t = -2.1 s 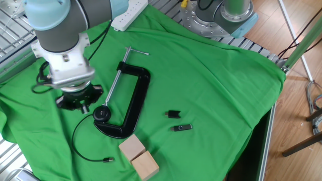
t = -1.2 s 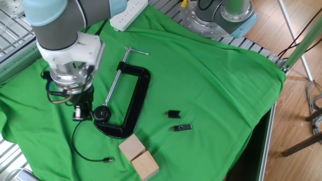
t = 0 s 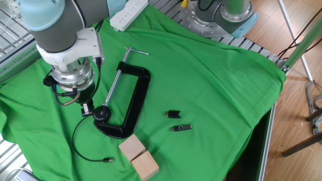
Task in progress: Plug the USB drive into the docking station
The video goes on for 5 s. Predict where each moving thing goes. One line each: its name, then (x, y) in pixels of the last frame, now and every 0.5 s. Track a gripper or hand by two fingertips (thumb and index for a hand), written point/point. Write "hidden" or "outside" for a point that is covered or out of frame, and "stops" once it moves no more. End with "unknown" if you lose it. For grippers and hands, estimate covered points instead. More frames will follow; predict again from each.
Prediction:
small USB drive with silver plug: hidden hidden hidden (93, 110) (92, 103) (95, 104) hidden hidden hidden hidden hidden
gripper: (92, 110)/(93, 110) (93, 115)/(93, 115) (95, 116)/(95, 116) (95, 112)/(94, 113) (92, 106)/(91, 106) (95, 105)/(95, 105) (100, 116)/(100, 115) (101, 119)/(101, 118) (99, 114)/(99, 114) (98, 113)/(98, 113) (99, 115)/(99, 115)

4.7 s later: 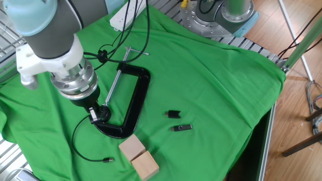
small USB drive with silver plug: hidden hidden (84, 114) (84, 115) (87, 114) (91, 111) (91, 108) hidden hidden hidden hidden
gripper: (100, 115)/(99, 115) (96, 115)/(95, 114) (89, 114)/(88, 114) (85, 115)/(85, 115) (88, 116)/(87, 117) (92, 113)/(92, 114) (91, 110)/(91, 110) (91, 111)/(91, 111) (91, 109)/(92, 109) (94, 108)/(94, 108) (95, 107)/(95, 107)

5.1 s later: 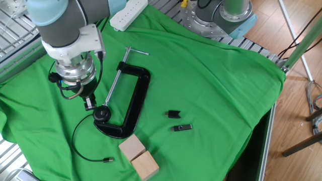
gripper: (94, 106)/(95, 106) (91, 103)/(91, 103) (86, 102)/(87, 103) (82, 103)/(82, 103) (80, 105)/(80, 105) (87, 104)/(86, 104) (88, 109)/(87, 109) (91, 114)/(91, 113) (92, 110)/(92, 109) (94, 109)/(94, 109) (95, 108)/(95, 108)

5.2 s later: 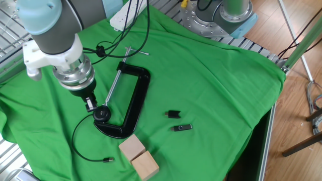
black C-clamp: (126, 97) (126, 97) (126, 97) (126, 97) (126, 97) (126, 97) (126, 97) (137, 96) (139, 100) (141, 105) (139, 110)
round black USB docking station: (102, 114) (102, 114) (102, 114) (102, 114) (102, 114) (102, 114) (102, 114) (109, 106) (112, 101) (115, 96) (111, 98)
short black USB drive: (173, 114) (173, 114) (173, 114) (173, 114) (173, 114) (173, 114) (173, 114) (173, 114) (174, 118) (175, 121) (176, 125)
human hand: outside outside outside (98, 165)/(104, 147) (123, 141)/(126, 121) (136, 133)/(125, 115) (137, 132)/(124, 116) (130, 134)/(125, 117) (123, 133)/(121, 114) (117, 132)/(118, 112) (103, 138)/(106, 115)
gripper: (95, 106)/(95, 106) (92, 106)/(92, 105) (89, 110)/(89, 109) (93, 112)/(92, 112) (93, 117)/(92, 116) (94, 131)/(94, 130) (95, 139)/(95, 138) (97, 143)/(97, 142) (99, 145)/(98, 144) (98, 147)/(98, 146) (98, 148)/(97, 147)

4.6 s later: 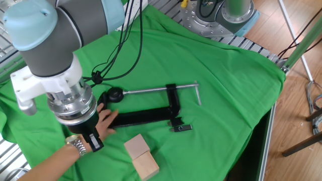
black C-clamp: (141, 106) (138, 111) stops
round black USB docking station: (115, 95) (110, 99) stops
human hand: (115, 132)/(117, 111) (101, 139)/(103, 116) (64, 179)/(64, 150) outside outside outside outside outside outside outside outside
gripper: (98, 147)/(98, 147) (98, 148)/(97, 147) (99, 125)/(99, 125) (95, 106)/(94, 106) (91, 100)/(91, 100) (98, 98)/(97, 98) (103, 96)/(103, 96) (104, 95)/(104, 95) stops

